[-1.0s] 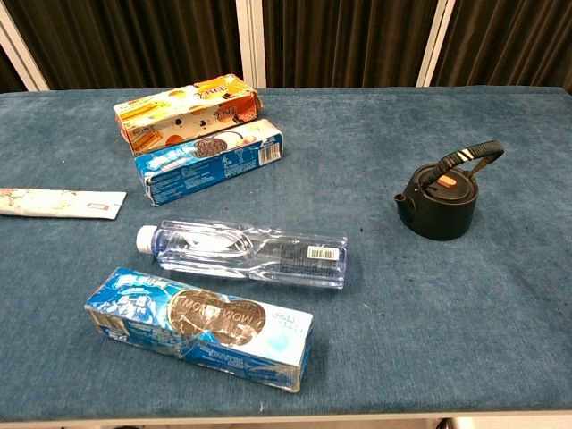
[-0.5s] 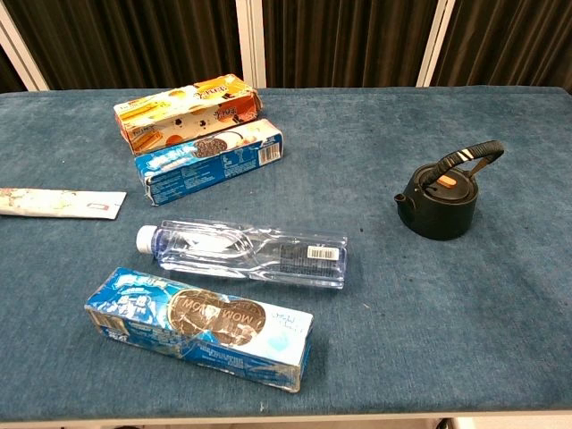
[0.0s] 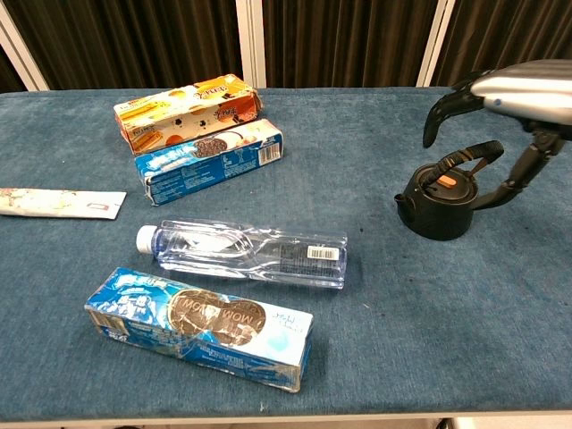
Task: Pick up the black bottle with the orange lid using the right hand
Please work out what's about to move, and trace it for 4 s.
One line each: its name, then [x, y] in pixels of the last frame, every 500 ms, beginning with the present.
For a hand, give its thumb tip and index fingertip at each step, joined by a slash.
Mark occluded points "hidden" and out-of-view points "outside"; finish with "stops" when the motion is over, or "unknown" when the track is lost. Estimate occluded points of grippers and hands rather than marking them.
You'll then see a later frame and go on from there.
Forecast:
black teapot with orange lid knob: [443, 195] [443, 195] [442, 197] [442, 205] [445, 192] [465, 159] [474, 147] [459, 148] [432, 152]
right five-fingered robot hand: [473, 206]/[426, 145] [467, 218]/[443, 170] [470, 237]/[460, 193] [459, 232]/[483, 182] [428, 179]/[467, 161] [440, 122]/[480, 114] [451, 90]/[489, 93] [428, 99]/[465, 98] [393, 116]/[428, 106]

